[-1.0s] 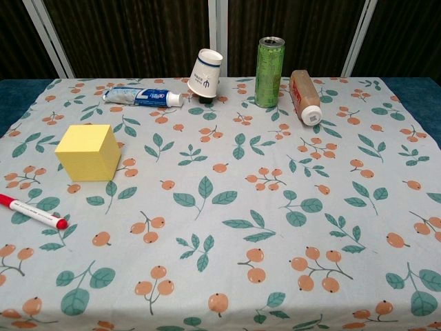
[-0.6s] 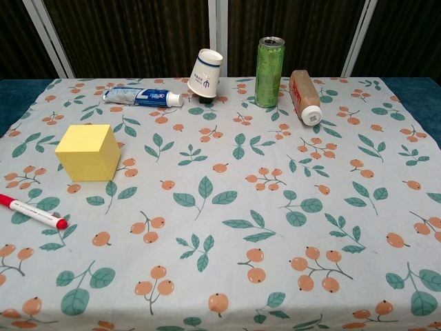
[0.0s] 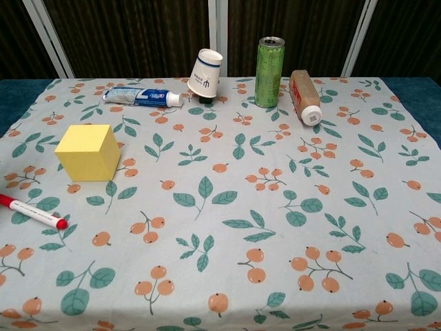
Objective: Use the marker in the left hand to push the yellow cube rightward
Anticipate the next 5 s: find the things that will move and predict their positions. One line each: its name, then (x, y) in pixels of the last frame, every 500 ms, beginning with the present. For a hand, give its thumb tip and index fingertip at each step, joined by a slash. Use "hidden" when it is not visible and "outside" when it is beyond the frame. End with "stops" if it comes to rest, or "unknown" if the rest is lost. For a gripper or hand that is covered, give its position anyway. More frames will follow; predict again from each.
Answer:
red and white marker: (32, 212) (32, 212) (32, 212) (32, 212) (33, 211) (30, 204) (8, 175) (9, 162) (40, 159) (75, 153) (110, 151)
yellow cube: (88, 152) (88, 152) (88, 152) (88, 152) (88, 152) (88, 152) (88, 152) (88, 152) (95, 152) (131, 150) (166, 150)
left robot hand: outside (0, 205)/(19, 181) (0, 210)/(20, 188) (6, 212)/(22, 195) (11, 213)/(19, 200) (9, 207)/(8, 194) (0, 182)/(0, 169) (3, 170)/(1, 157) (21, 165)/(14, 154) (59, 159)/(52, 149) (93, 157)/(87, 146)

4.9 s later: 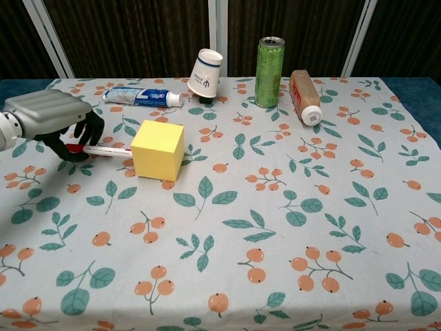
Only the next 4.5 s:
red and white marker: (103, 151) (139, 152) (123, 152) (156, 155) (186, 150) (204, 144) (137, 130) (92, 157) stops
yellow cube: (158, 150) (196, 151) (197, 152) (212, 151) (242, 146) (260, 144) stops
left robot hand: (86, 157)/(80, 146) (121, 157)/(116, 146) (105, 157)/(99, 146) (136, 159)/(130, 148) (165, 154)/(159, 143) (182, 148)/(176, 137) (118, 137)/(111, 126) (71, 156)/(72, 140) (0, 114)/(11, 90) outside

